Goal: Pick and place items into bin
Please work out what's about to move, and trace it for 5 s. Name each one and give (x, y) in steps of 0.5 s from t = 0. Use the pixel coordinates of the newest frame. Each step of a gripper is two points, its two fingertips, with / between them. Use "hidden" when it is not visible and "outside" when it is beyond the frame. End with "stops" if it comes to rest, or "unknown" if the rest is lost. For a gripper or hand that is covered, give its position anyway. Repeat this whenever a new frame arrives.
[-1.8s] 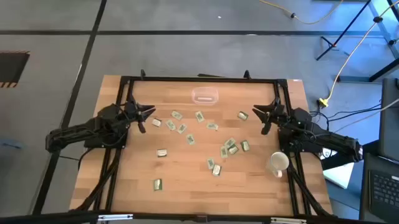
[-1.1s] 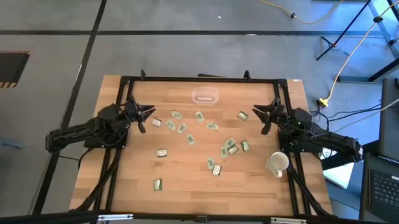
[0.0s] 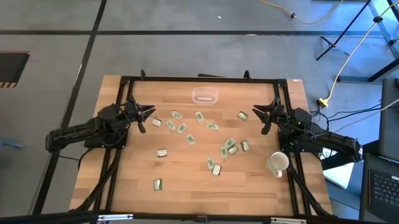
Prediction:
robot's right gripper: (252, 109)/(254, 106) (252, 109)/(254, 106) (252, 109)/(254, 106) (252, 109)/(254, 106) (252, 109)/(254, 106) (252, 109)/(254, 106) (252, 109)/(254, 106) (253, 109)/(254, 106) (249, 106)/(251, 102) (242, 115)/(244, 113) (243, 117)/(246, 115)

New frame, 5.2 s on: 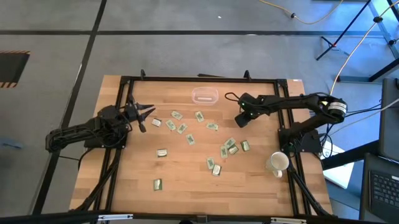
green and white candy packet: hidden hidden hidden (211, 84) (204, 93) (204, 94) hidden hidden (206, 99) stops
robot's right gripper: (244, 118)/(246, 116) (245, 117)/(245, 117) (231, 103)/(232, 103) (212, 85)/(213, 85) (207, 94)/(208, 93) (208, 94)/(208, 94) (209, 95)/(211, 92) (214, 118)/(214, 114) (214, 123)/(214, 120) (216, 129)/(216, 126) (215, 129)/(215, 126)

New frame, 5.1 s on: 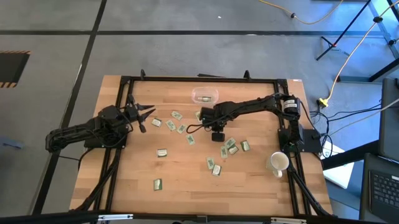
pale green candy packet: (212, 126) hidden hidden hidden (202, 98) hidden hidden hidden hidden hidden hidden
robot's right gripper: (215, 128)/(215, 127) (213, 123)/(213, 122) (209, 94)/(209, 94) (212, 98)/(212, 98) (211, 98)/(211, 96) (201, 113)/(201, 109) (199, 117)/(199, 113) (200, 119)/(200, 115) (200, 120)/(200, 117) (201, 118)/(201, 117) (199, 104)/(199, 103)

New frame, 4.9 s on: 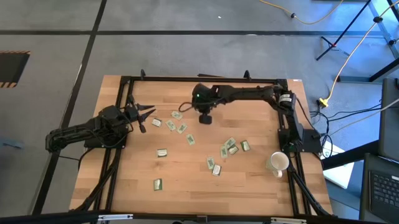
robot's left gripper: (155, 107)/(156, 109) (155, 107)/(156, 109) (155, 107)/(156, 109) (155, 107)/(156, 109) (155, 107)/(156, 109) (158, 110)/(159, 114) (171, 111)/(172, 116) (180, 114)/(180, 118) stops
robot's right gripper: (199, 109)/(199, 108) (207, 91)/(207, 91) (210, 95)/(210, 94) (210, 96)/(211, 93) (208, 96)/(210, 90) (224, 103)/(226, 97) (231, 103)/(232, 97) (231, 103)/(232, 97) (230, 106)/(232, 101) stops

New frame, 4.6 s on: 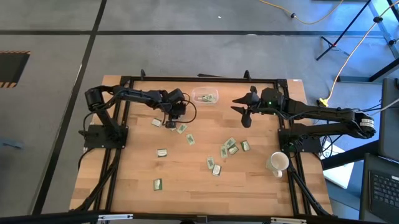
pale green candy packet: (176, 115) (176, 115) (176, 115) hidden hidden hidden hidden (204, 98) stops
robot's left gripper: (180, 116)/(180, 117) (179, 117)/(179, 117) (177, 117)/(177, 120) (177, 119)/(177, 119) (191, 107)/(191, 107) (204, 93)/(204, 93) (208, 95)/(208, 95) (206, 94)/(207, 96) (190, 106)/(190, 108) (187, 124)/(186, 126) (186, 124)/(185, 128)

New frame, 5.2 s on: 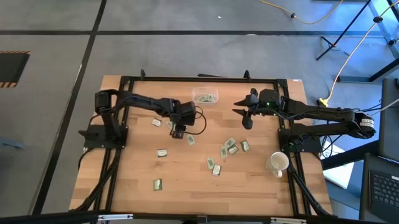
pale green candy packet: (181, 128) (181, 128) (182, 128) hidden hidden (201, 94) stops
robot's left gripper: (186, 125)/(186, 129) (186, 126)/(185, 128) (185, 127)/(185, 127) (196, 117)/(196, 117) (207, 97)/(206, 97) (204, 93)/(204, 93) (202, 92)/(202, 93) (201, 101)/(200, 104) (191, 131)/(190, 134) (193, 134)/(191, 136) (193, 136)/(190, 141)

